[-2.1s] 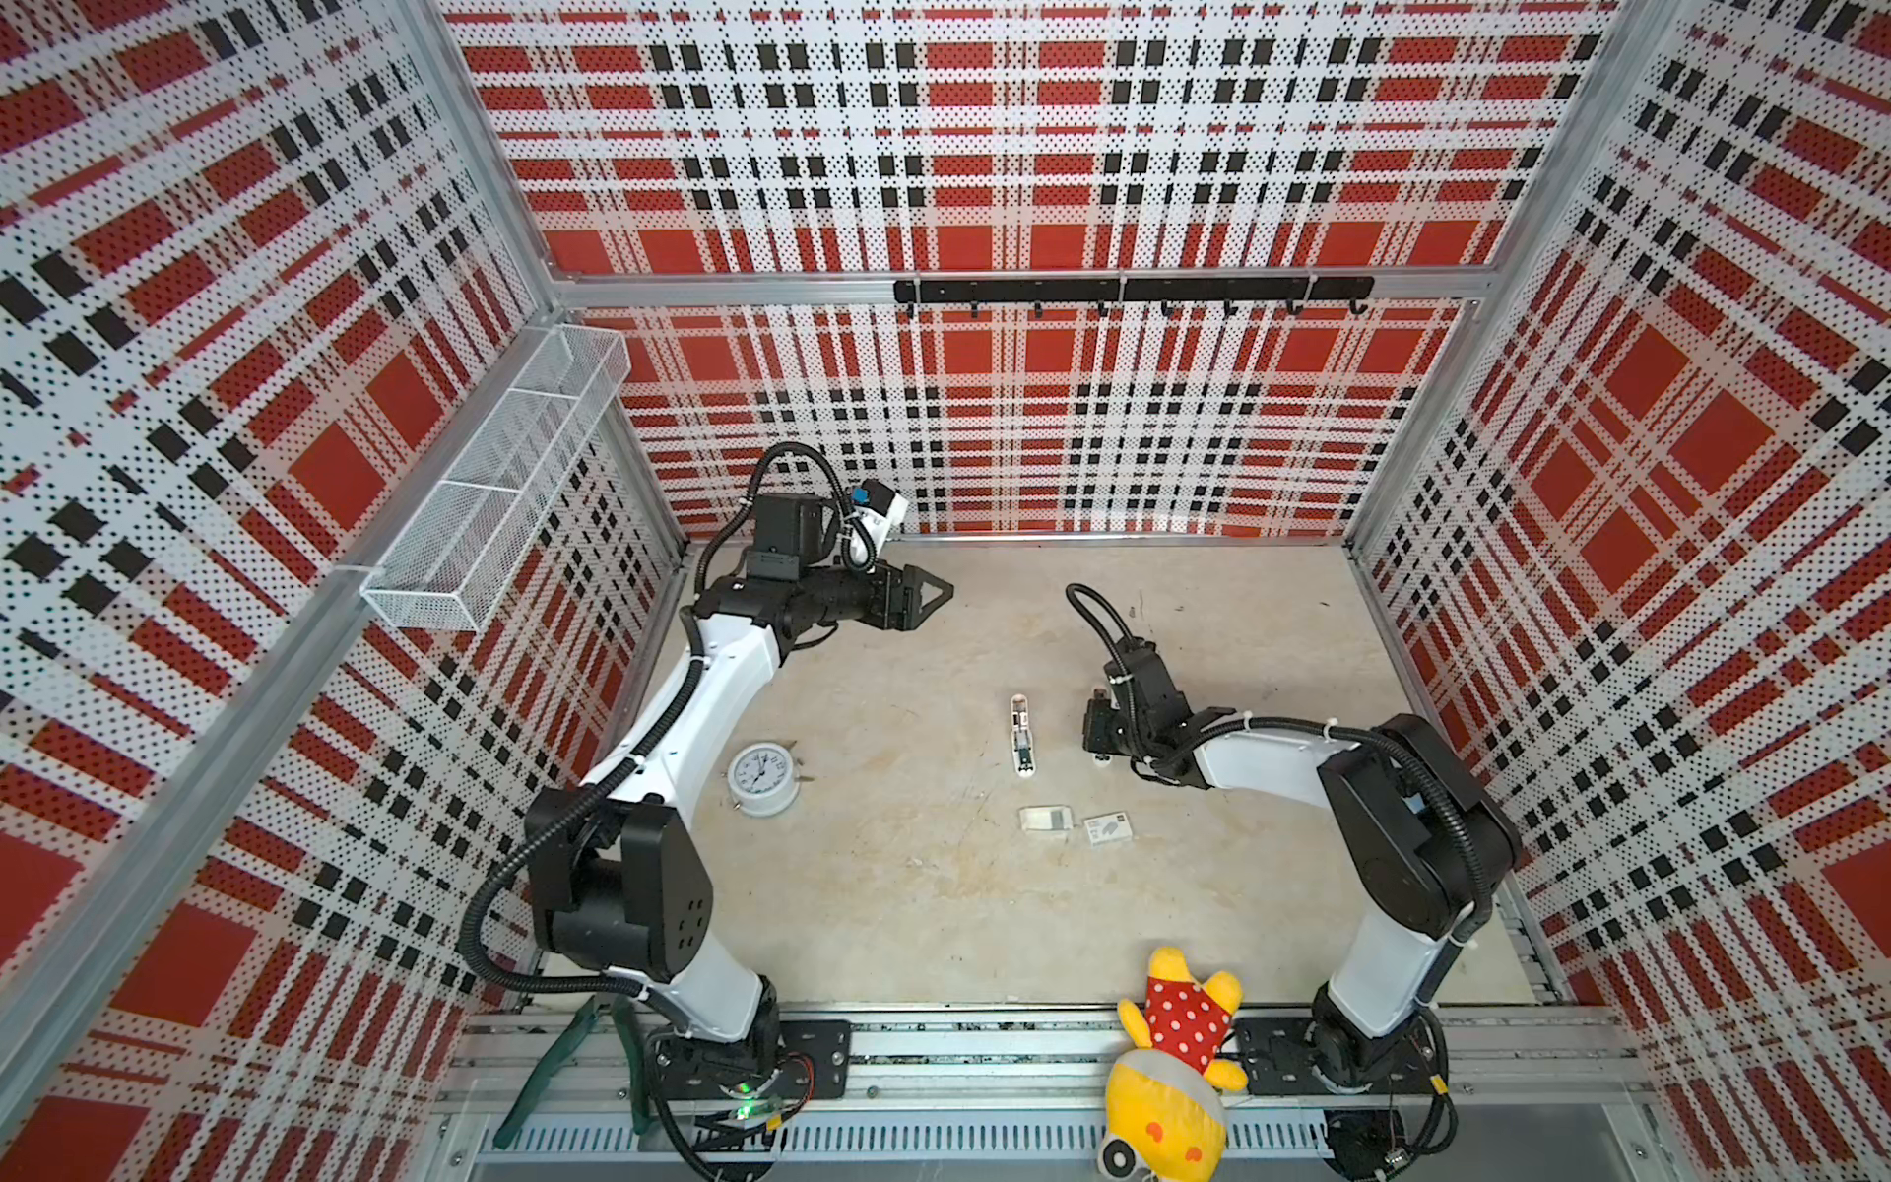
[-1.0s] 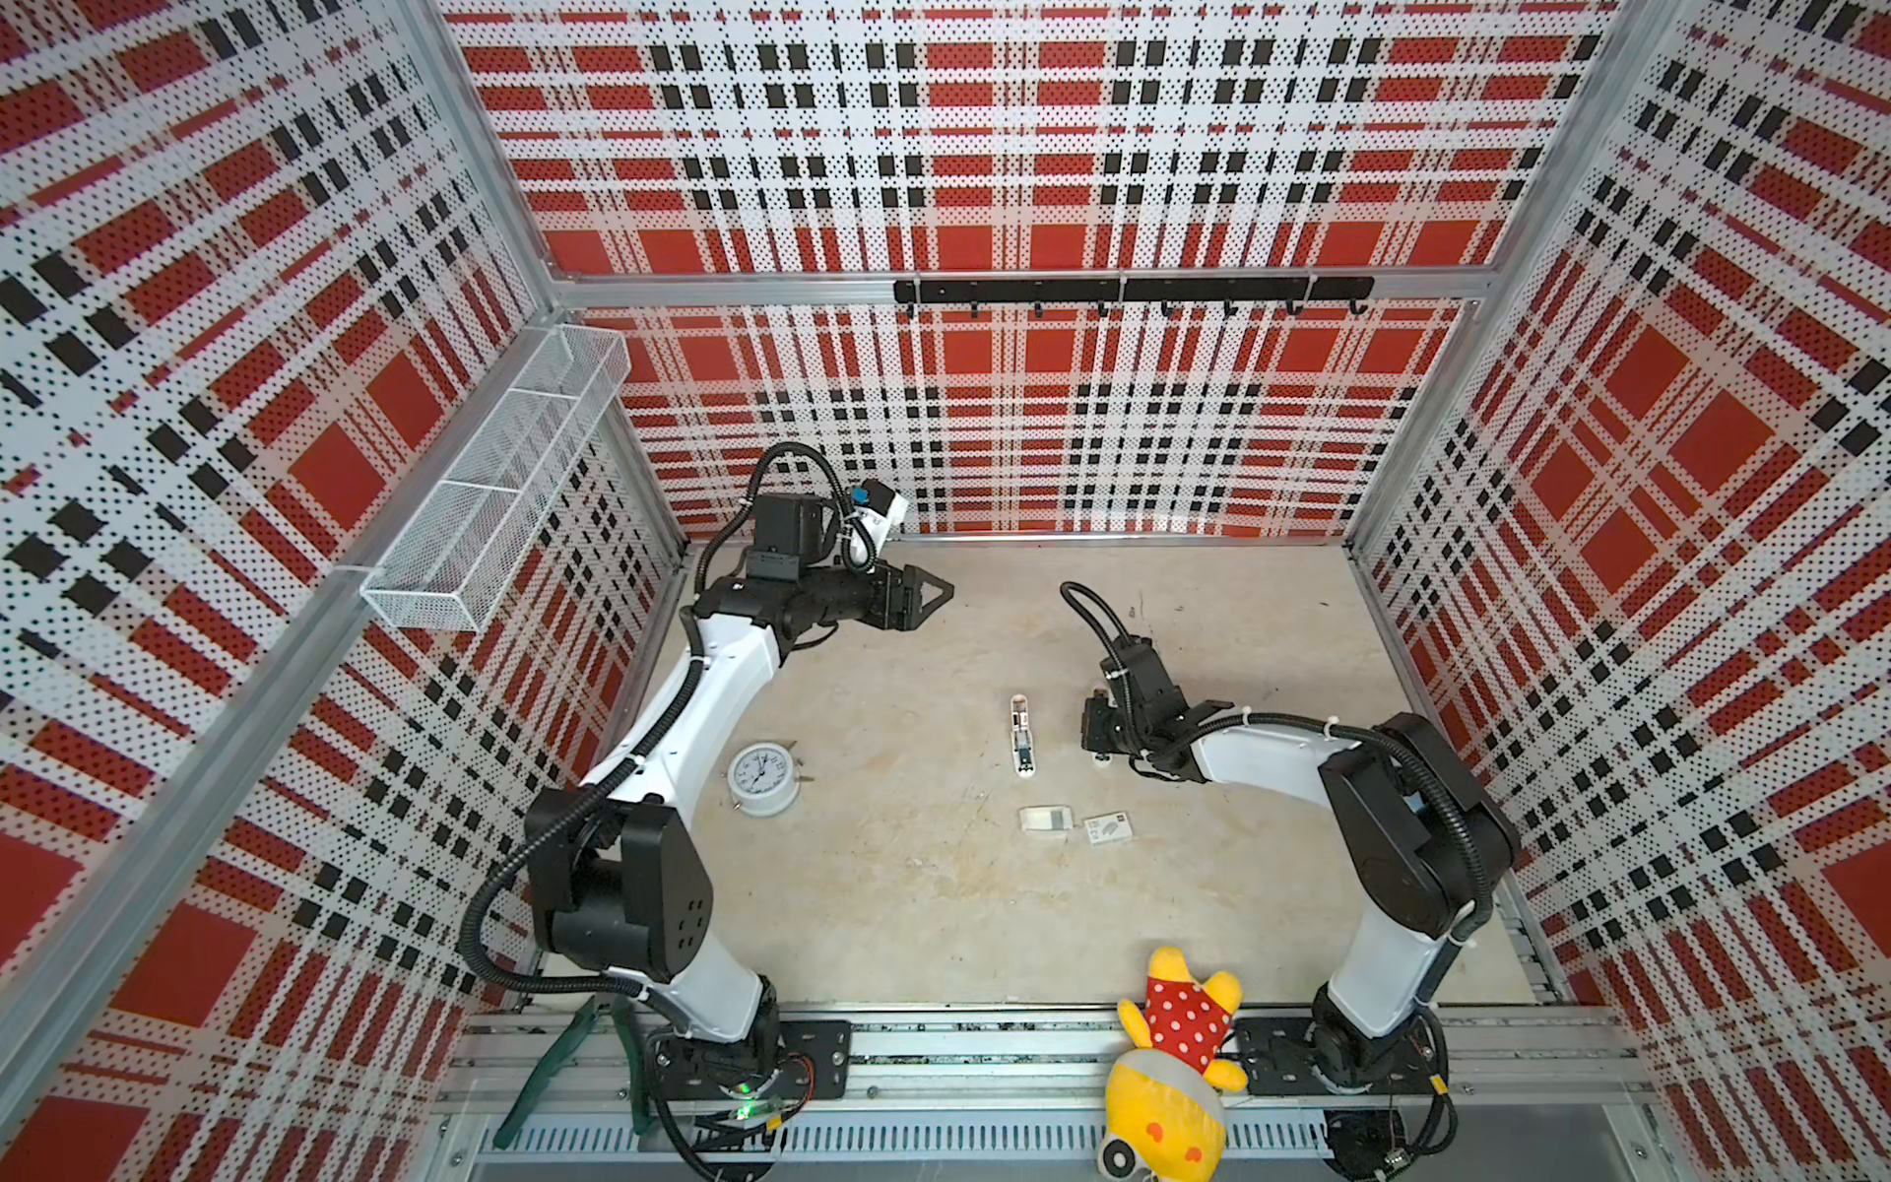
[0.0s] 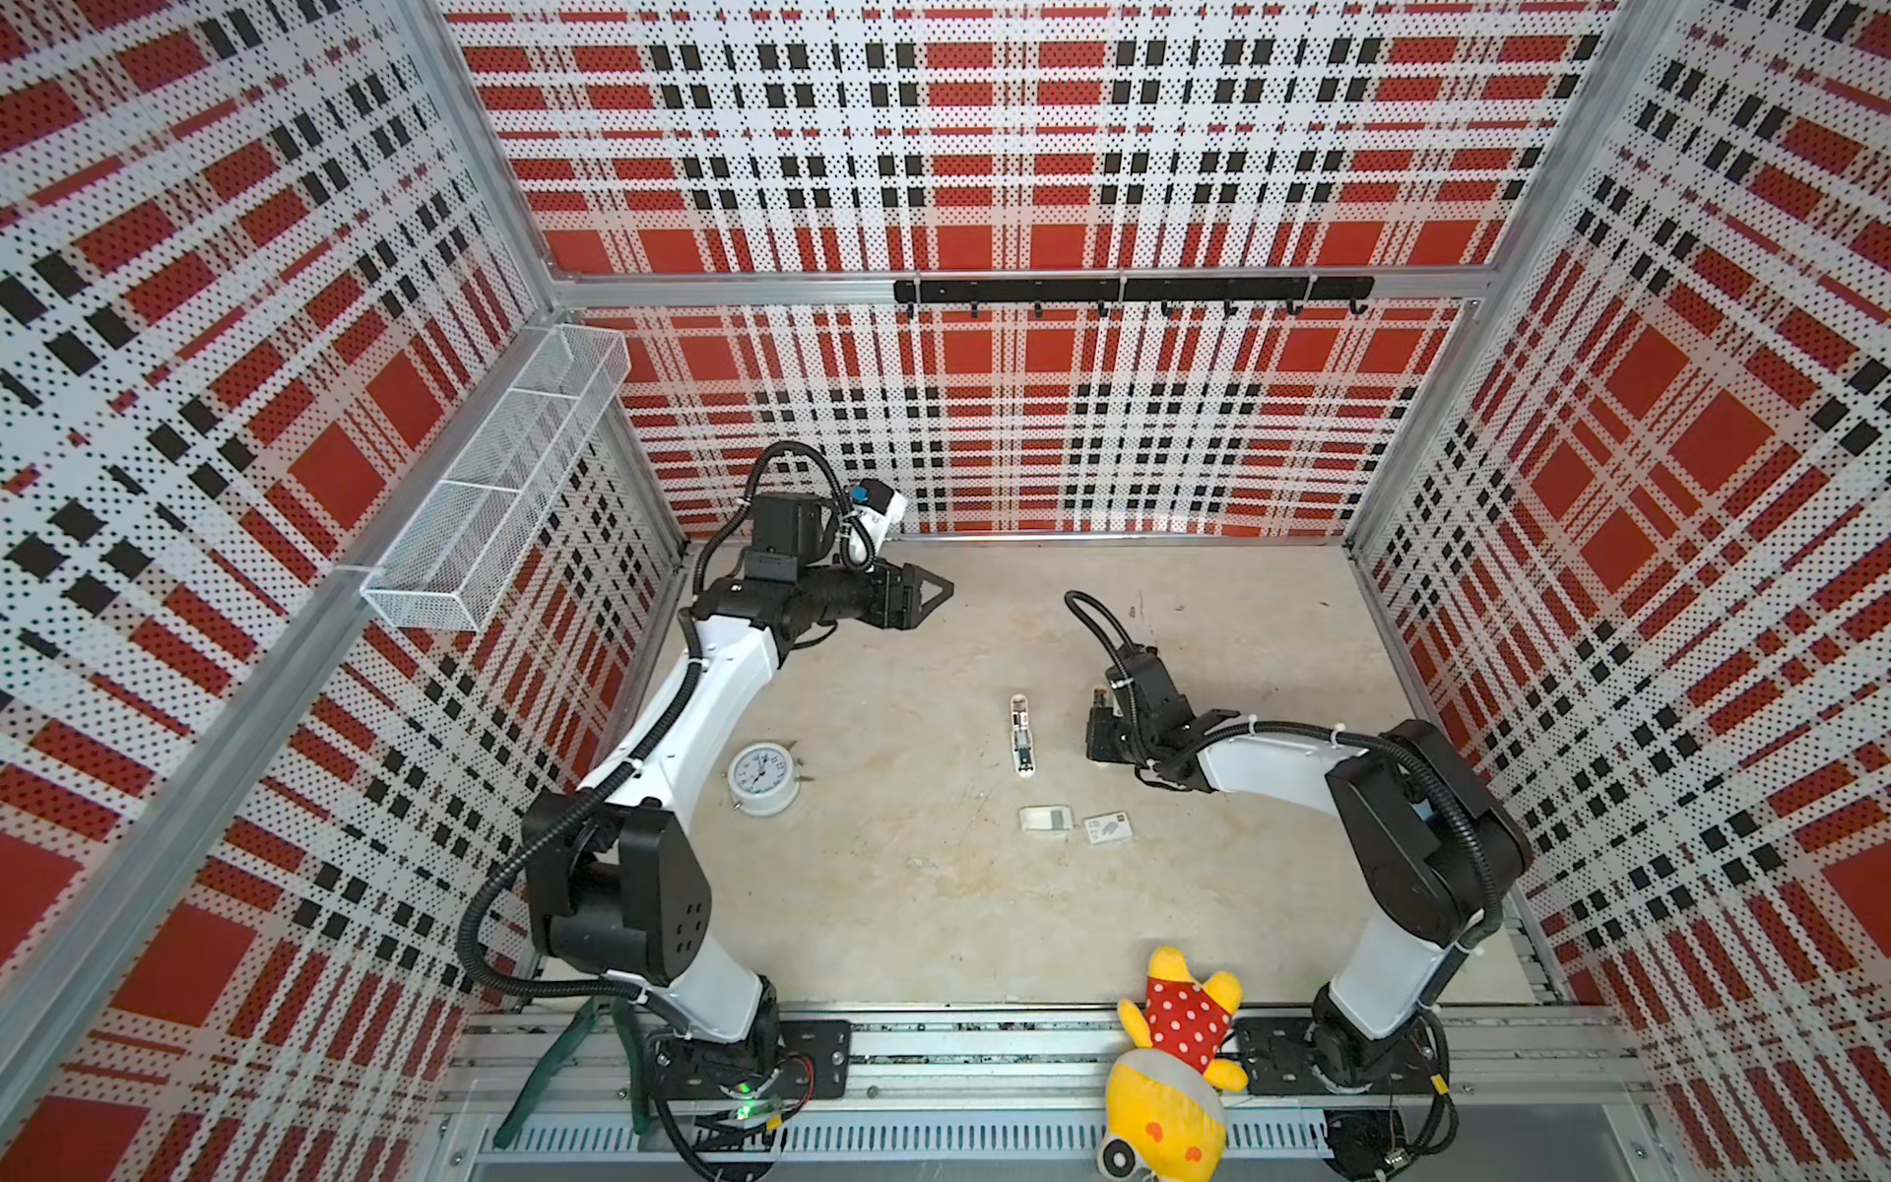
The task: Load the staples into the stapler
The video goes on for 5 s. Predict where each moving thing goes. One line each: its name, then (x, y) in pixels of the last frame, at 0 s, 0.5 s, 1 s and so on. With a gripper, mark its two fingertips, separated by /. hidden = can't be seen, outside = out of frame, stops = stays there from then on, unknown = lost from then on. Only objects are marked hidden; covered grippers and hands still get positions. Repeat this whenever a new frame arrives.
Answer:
robot's right gripper: (1093, 730)/(1103, 731) (1089, 723)/(1100, 723) (1039, 792)/(1048, 791) (1038, 814)/(1047, 812) stops

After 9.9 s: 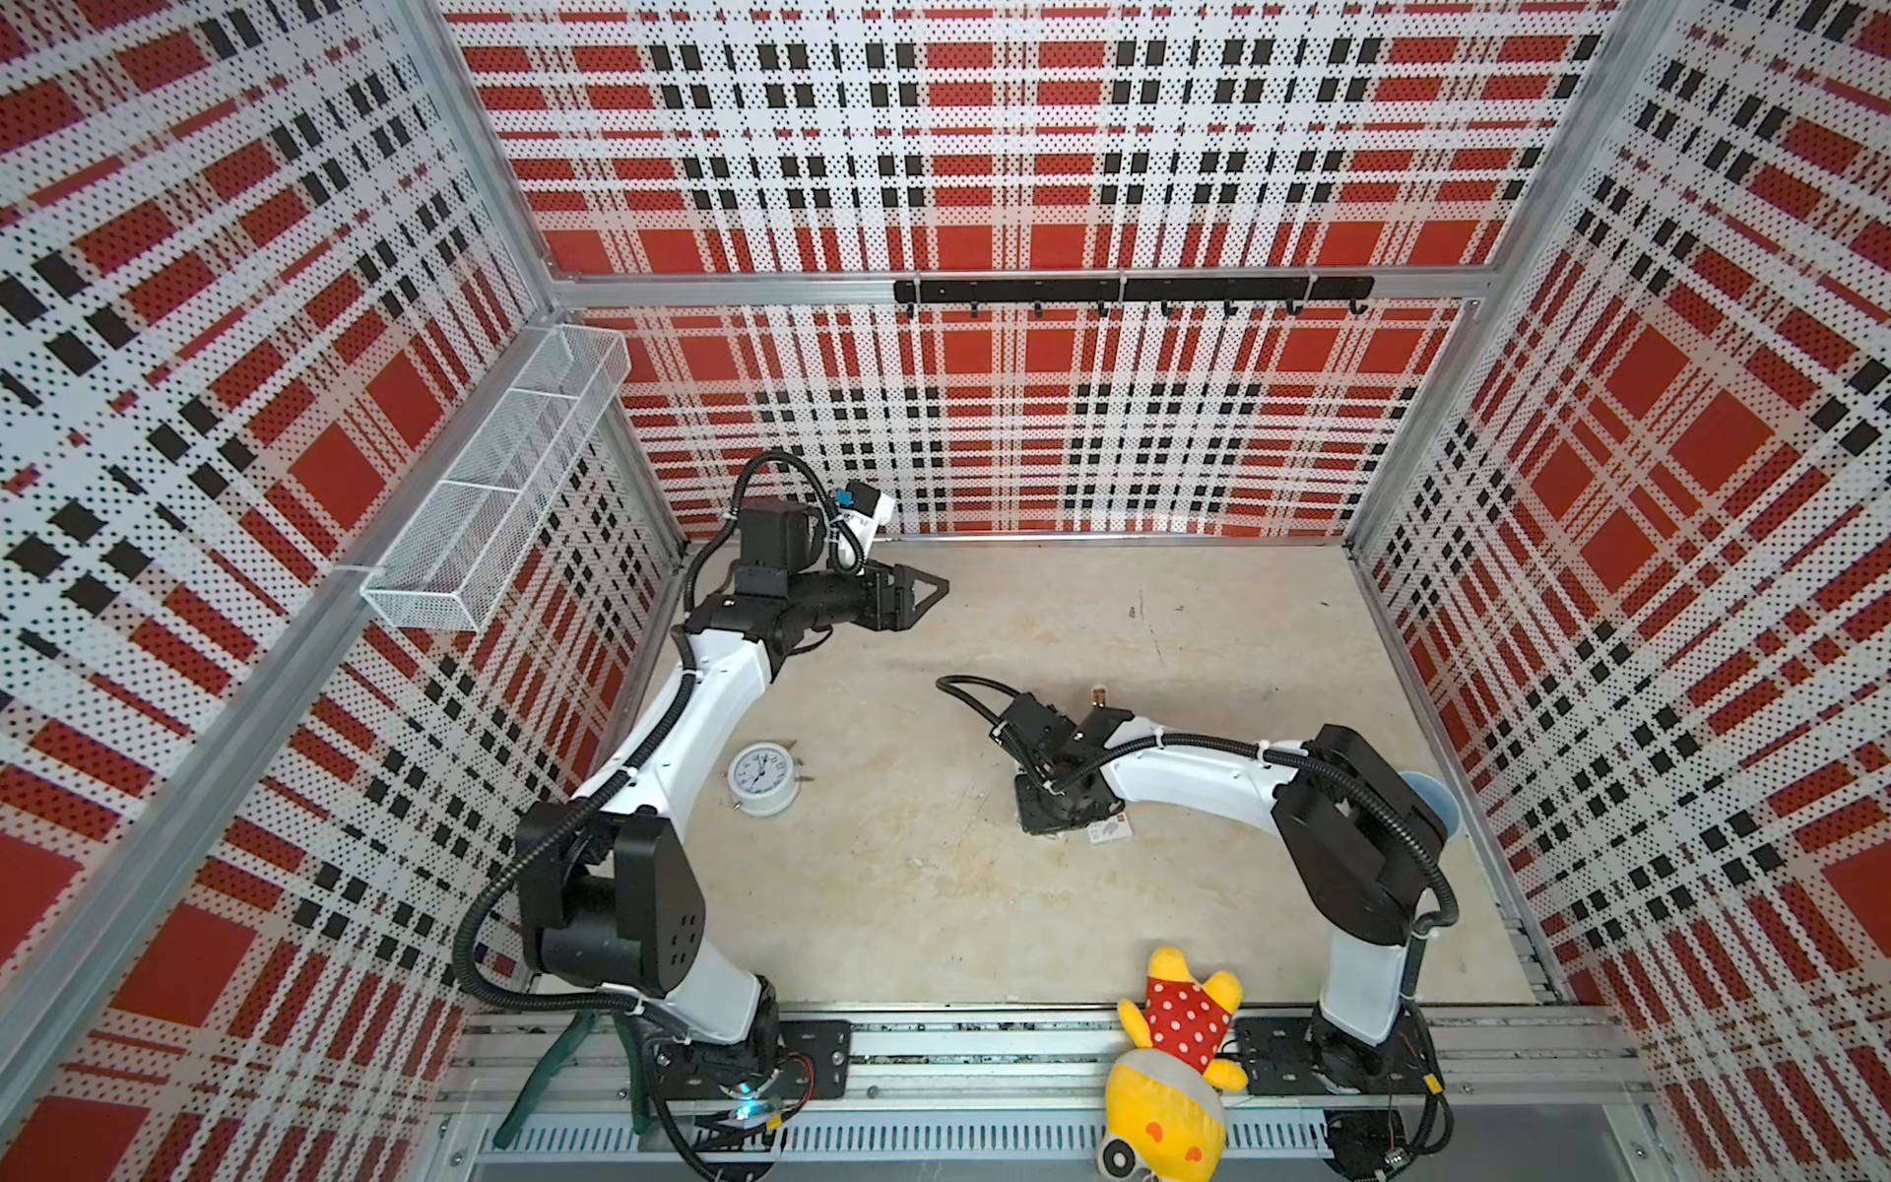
robot's right gripper: (1044, 817)/(1054, 815) (1048, 816)/(1059, 815) (1054, 817)/(1065, 816) (1060, 822)/(1071, 821) (1061, 821)/(1069, 820) (1054, 811)/(1061, 810) (1044, 793)/(1051, 791) (1036, 767)/(1044, 765) (1025, 726)/(1033, 725) stops

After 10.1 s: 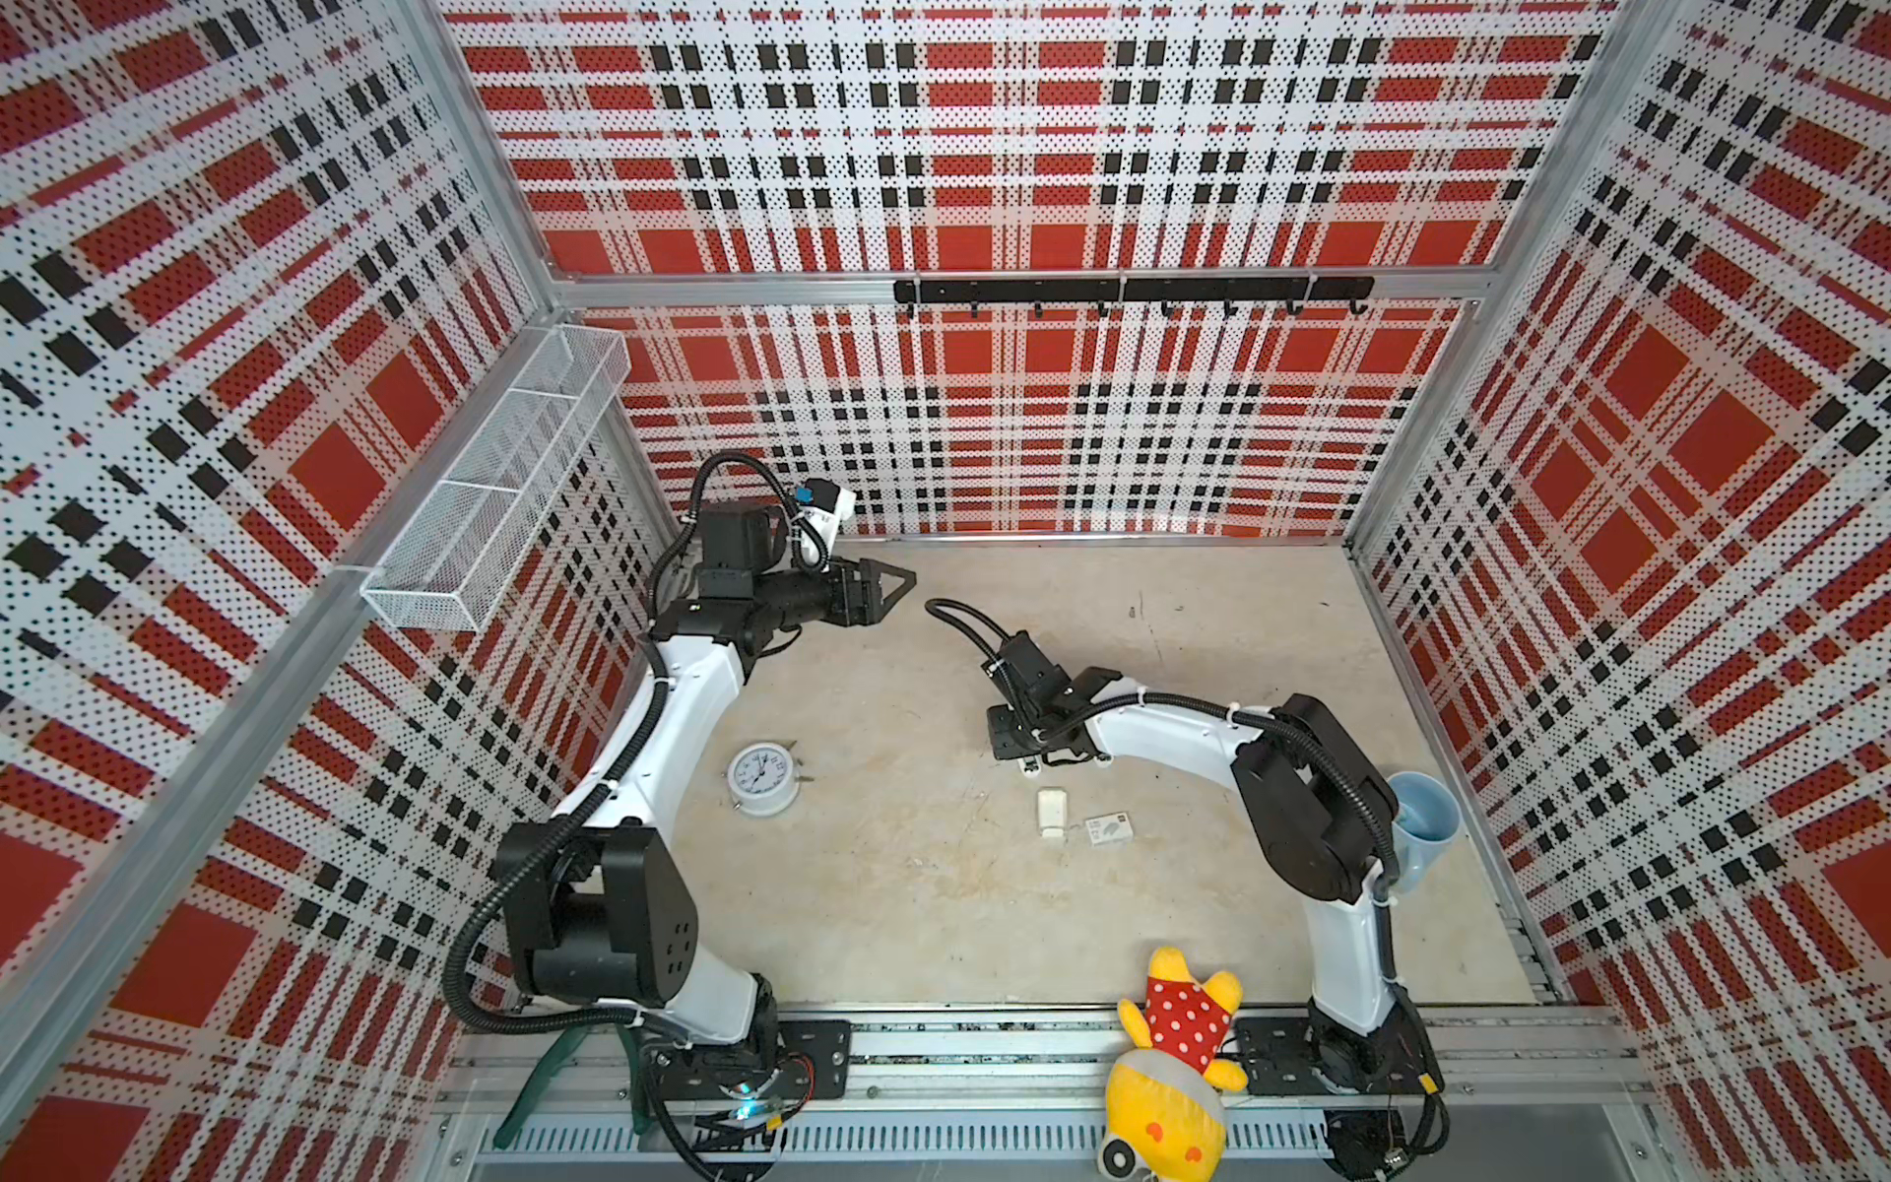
small white stapler: (1022, 733) (1022, 733) (1022, 733) (1022, 733) hidden hidden hidden (951, 736) stops
robot's left gripper: (876, 573)/(911, 578) (875, 571)/(911, 577) (873, 572)/(910, 578) (860, 567)/(896, 578) (850, 577)/(883, 592) (835, 588)/(867, 602) (822, 591)/(854, 608) (820, 618)/(848, 636) (843, 631)/(871, 652) (872, 651)/(903, 659) (895, 662)/(922, 664)
robot's right gripper: (1003, 734)/(1019, 731) (1006, 741)/(1022, 738) (1011, 744)/(1026, 741) (1012, 745)/(1038, 740) (1016, 760)/(1041, 752) (1007, 747)/(1023, 740) (979, 752)/(992, 741) (948, 759)/(964, 742) (979, 735)/(994, 729) (978, 782)/(990, 784) (975, 769)/(985, 772)

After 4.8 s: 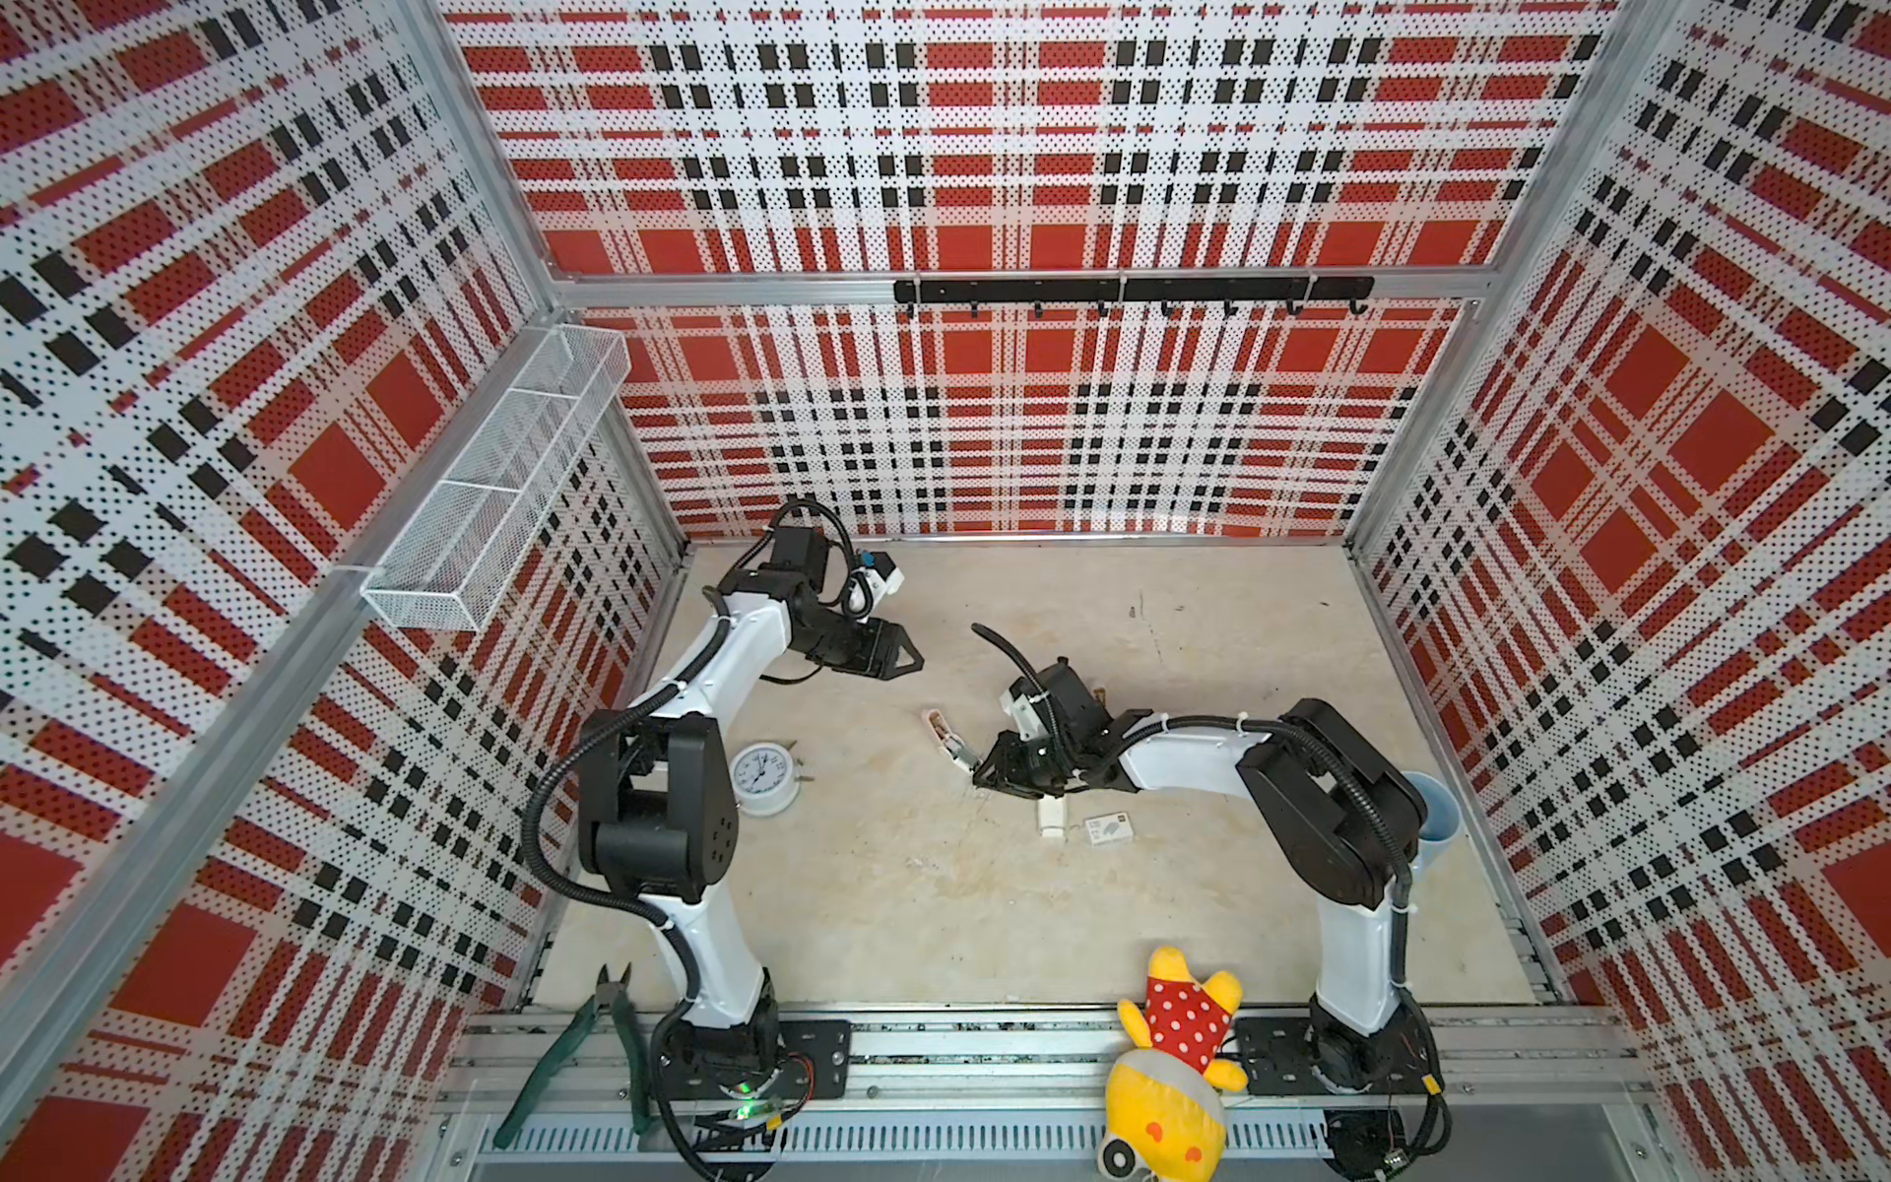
robot's left gripper: (892, 660)/(920, 664) (901, 677)/(926, 675) (905, 698)/(926, 696) (887, 692)/(909, 691) (903, 689)/(924, 689) (910, 702)/(928, 701) (914, 721)/(928, 720) (911, 723)/(927, 721) (909, 690)/(926, 689) stops

